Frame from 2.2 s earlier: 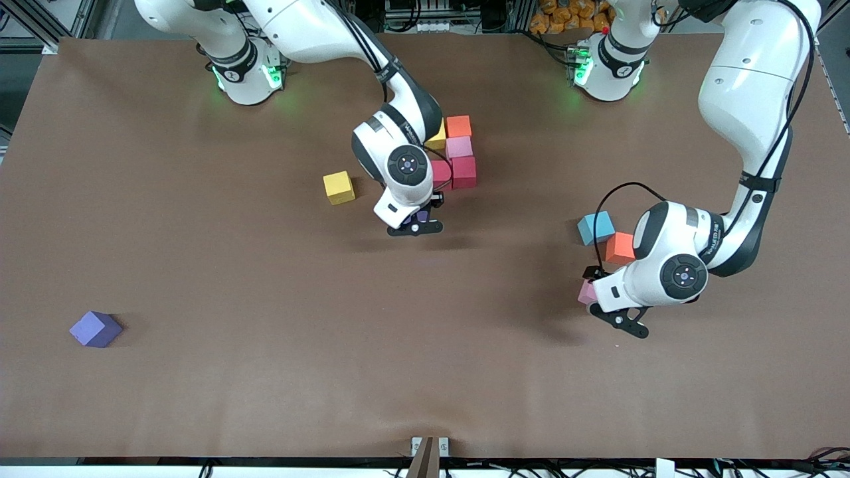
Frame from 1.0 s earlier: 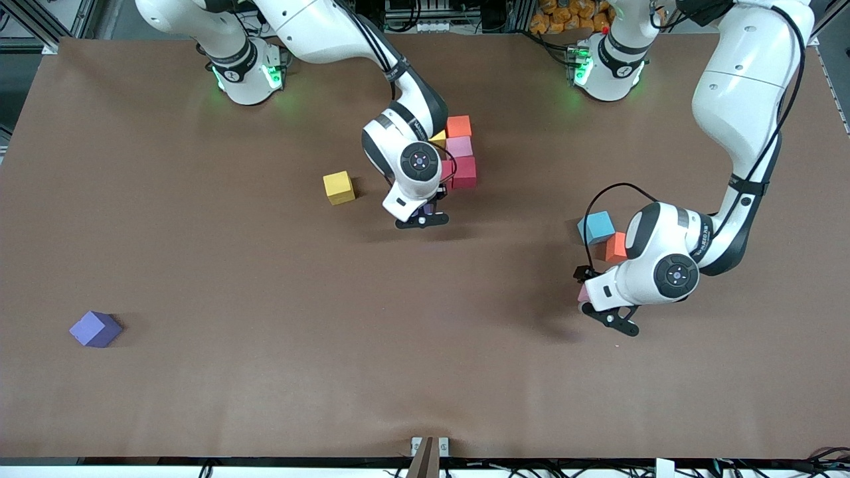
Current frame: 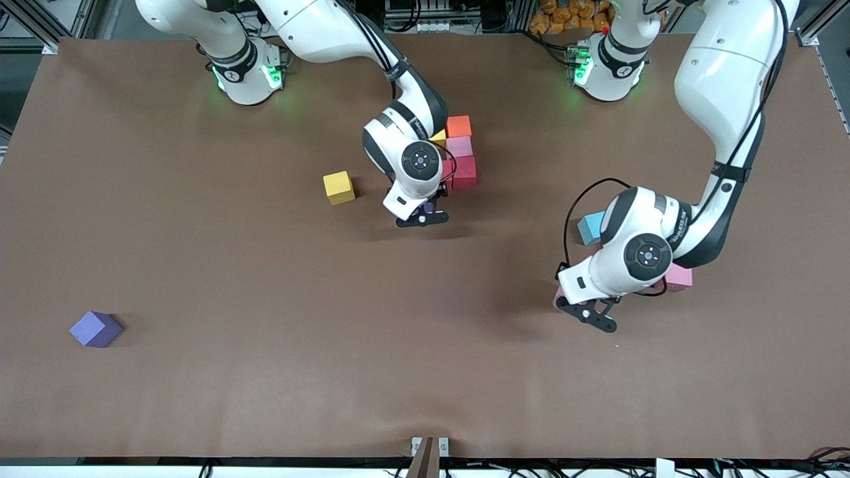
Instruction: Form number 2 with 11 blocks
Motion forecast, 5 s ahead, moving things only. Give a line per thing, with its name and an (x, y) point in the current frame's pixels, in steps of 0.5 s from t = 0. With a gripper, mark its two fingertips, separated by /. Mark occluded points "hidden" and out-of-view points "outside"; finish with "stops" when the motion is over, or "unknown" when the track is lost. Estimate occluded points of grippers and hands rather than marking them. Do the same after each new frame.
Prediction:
pink block: (570, 292) hidden hidden hidden (448, 246) (434, 242) (426, 236) hidden hidden hidden hidden
robot's left gripper: (564, 284)/(587, 295) (543, 273)/(566, 282) (505, 259)/(529, 264) (475, 246)/(499, 248) (440, 237)/(463, 236) (418, 236)/(440, 233) (413, 231)/(435, 229) (413, 221)/(435, 219) stops
robot's right gripper: (400, 200)/(433, 196) (394, 200)/(428, 197) (379, 197)/(416, 195) (316, 206)/(355, 207) (244, 215)/(282, 222) (167, 234)/(205, 243) (132, 243)/(169, 253) (97, 248)/(130, 265) (70, 268)/(94, 291) (62, 293)/(81, 320) (56, 312)/(78, 336)

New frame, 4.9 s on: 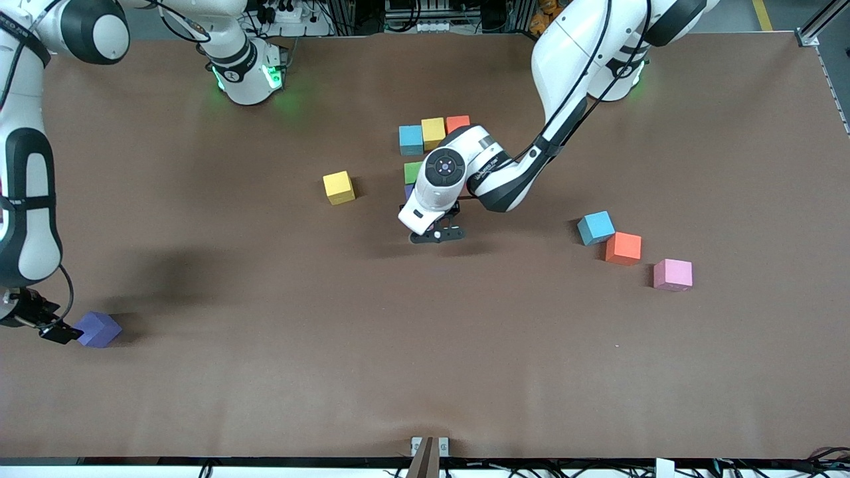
purple block: (96, 329) (96, 329) (96, 329) (96, 329) (96, 329) (95, 329) (93, 330) (90, 335) (132, 328) (182, 319) (249, 304)
robot's left gripper: (414, 220)/(435, 218) (413, 219)/(434, 217) (411, 218)/(432, 216) (409, 221)/(430, 219) (403, 220)/(433, 217) (401, 221)/(436, 217) (454, 229)/(495, 229) (537, 229)/(579, 231) (588, 216)/(628, 210) (599, 219)/(633, 207) (588, 225)/(619, 214)
robot's right gripper: (55, 310)/(77, 334) (62, 317)/(84, 340) (72, 321)/(95, 344) (75, 320)/(98, 343) (77, 319)/(100, 341) (87, 316)/(108, 337) (94, 321)/(108, 334) (82, 329)/(97, 343) (110, 329)/(130, 340) (177, 311)/(197, 320) (250, 295)/(271, 305)

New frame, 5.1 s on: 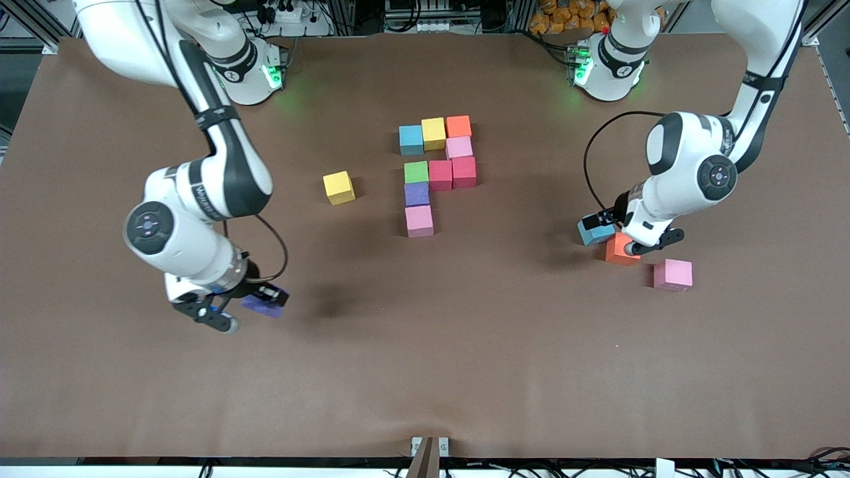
purple block: (263, 301) (313, 277) (360, 253) (399, 234) (423, 219) (433, 215) (440, 216) (443, 217) stops
light blue block: (596, 228) (596, 228) (597, 228) (598, 228) (596, 232) (587, 239) (583, 248) stops
robot's left gripper: (586, 226)/(617, 216) (583, 227)/(615, 219) (583, 226)/(615, 218) (584, 226)/(613, 219) (590, 230)/(610, 226) (577, 233)/(598, 228) (573, 244)/(594, 237) (577, 249)/(598, 242) stops
robot's right gripper: (262, 292)/(283, 301) (302, 280)/(326, 283) (356, 257)/(379, 248) (394, 237)/(414, 223) (414, 223)/(426, 205) (427, 223)/(435, 204) (435, 225)/(439, 205) (437, 226)/(437, 206) (441, 230)/(441, 210) (446, 227)/(445, 207) (446, 224)/(445, 205)

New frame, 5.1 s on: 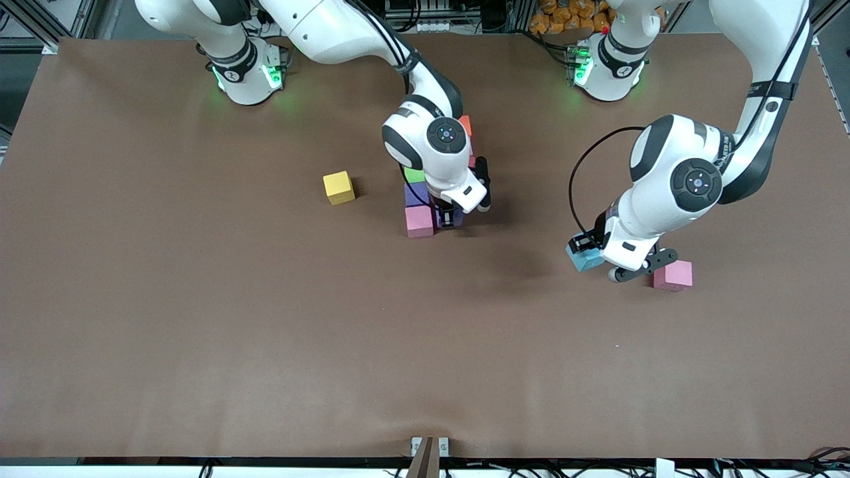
light blue block: (584, 252) (578, 246) (579, 246) (580, 247) (580, 247) (578, 246) (578, 246) (572, 242) (557, 236) (537, 229) (522, 227)
robot's left gripper: (576, 249)/(596, 241) (568, 244)/(587, 233) (570, 245)/(588, 234) (571, 245)/(589, 234) (571, 246)/(589, 234) (569, 245)/(587, 233) (569, 245)/(587, 232) (567, 244)/(584, 232) (543, 236)/(560, 222) (527, 231)/(541, 214) (512, 235)/(517, 215)
robot's right gripper: (446, 224)/(444, 205) (444, 225)/(442, 206) (443, 226)/(441, 207) (443, 229)/(442, 210) (442, 230)/(441, 211) (441, 232)/(440, 212) (440, 235)/(438, 211) (441, 237)/(439, 206) (443, 235)/(441, 204) (416, 227)/(418, 194) (323, 229)/(343, 195)

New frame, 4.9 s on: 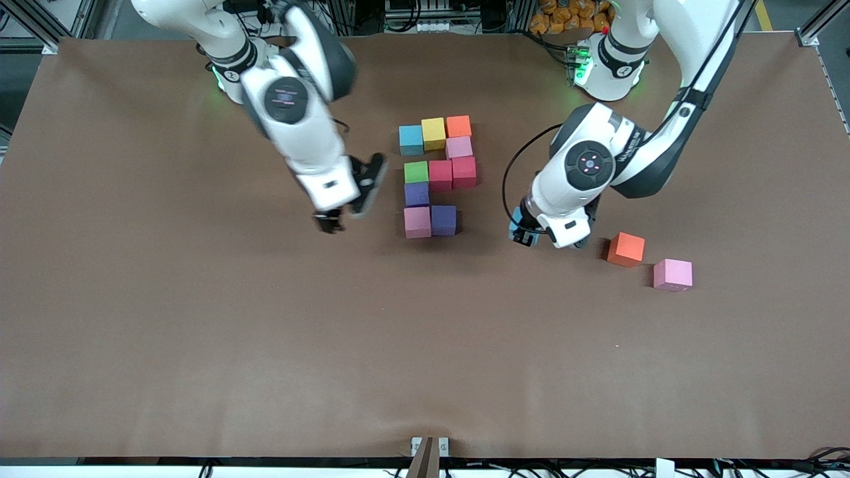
light blue block: (525, 227) (512, 227) (497, 224) (490, 221) (486, 221) (481, 221) (474, 219) (470, 218) stops
robot's left gripper: (517, 234)/(524, 214) (509, 240)/(507, 219) (493, 234)/(487, 214) (489, 231)/(483, 212) (487, 229)/(482, 211) (477, 229)/(474, 211) (471, 228)/(468, 210) (465, 224)/(462, 206) (465, 224)/(462, 206) (464, 227)/(461, 209) (464, 232)/(460, 203)
robot's right gripper: (342, 228)/(358, 193) (251, 249)/(290, 222) (194, 260)/(242, 250) (121, 252)/(170, 253) (78, 231)/(127, 237) (52, 199)/(103, 204) (53, 183)/(103, 188) (43, 184)/(95, 189) (30, 183)/(83, 189) stops

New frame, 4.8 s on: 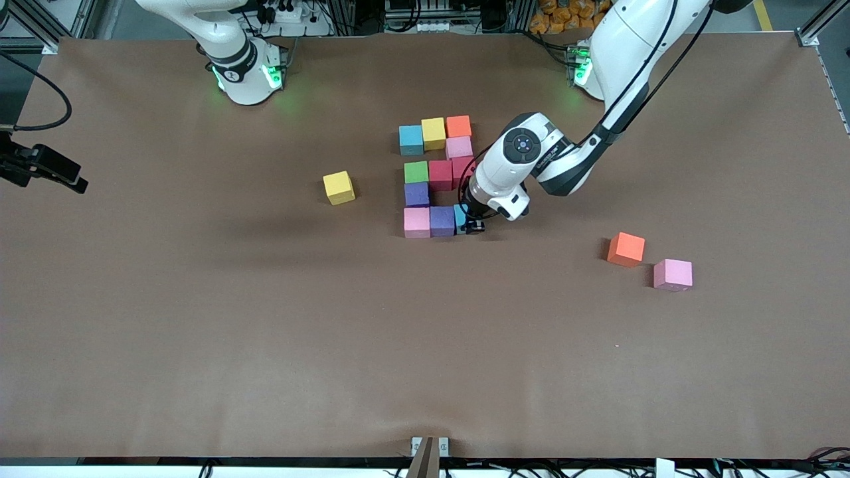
robot's left gripper: (463, 229)/(461, 208) (463, 235)/(461, 204) (458, 238)/(457, 206) (447, 229)/(450, 197) (459, 249)/(477, 220) (486, 265)/(517, 243) (534, 275)/(572, 258) (605, 249)/(653, 243) (698, 193)/(753, 193) (719, 154)/(777, 156) (718, 147)/(778, 151)

